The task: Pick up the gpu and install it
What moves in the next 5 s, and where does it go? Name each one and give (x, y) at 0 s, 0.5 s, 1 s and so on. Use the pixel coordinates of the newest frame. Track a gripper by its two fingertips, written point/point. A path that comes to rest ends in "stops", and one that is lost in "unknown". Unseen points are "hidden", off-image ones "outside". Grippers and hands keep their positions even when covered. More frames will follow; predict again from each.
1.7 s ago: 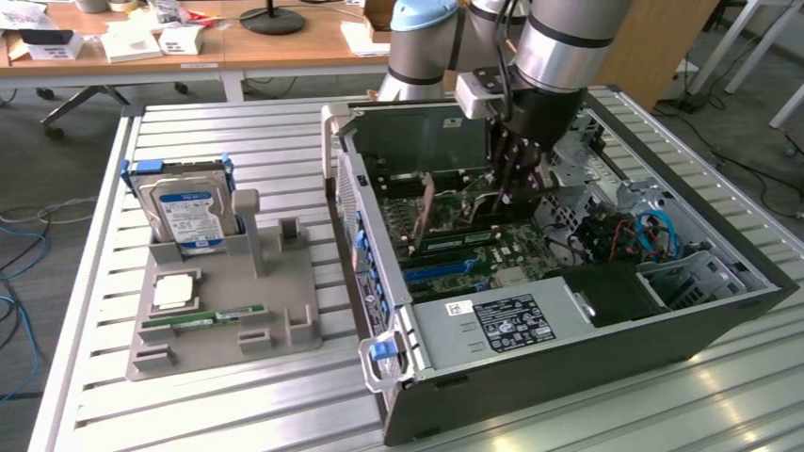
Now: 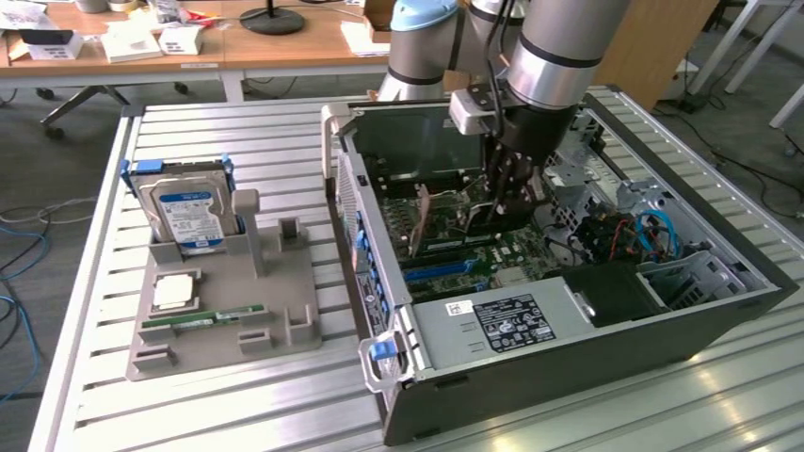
graphics card: (471, 220) (469, 221) (468, 222) (466, 223) (462, 224) (461, 226) (461, 227) (459, 228) (457, 228) stops
gripper: (489, 207)/(494, 216) (488, 209)/(493, 219) (488, 210)/(492, 219) (484, 210)/(489, 220) (481, 211)/(485, 220) (480, 212)/(485, 221) (481, 214)/(486, 223) (481, 215)/(486, 224) (478, 215)/(483, 225) stops

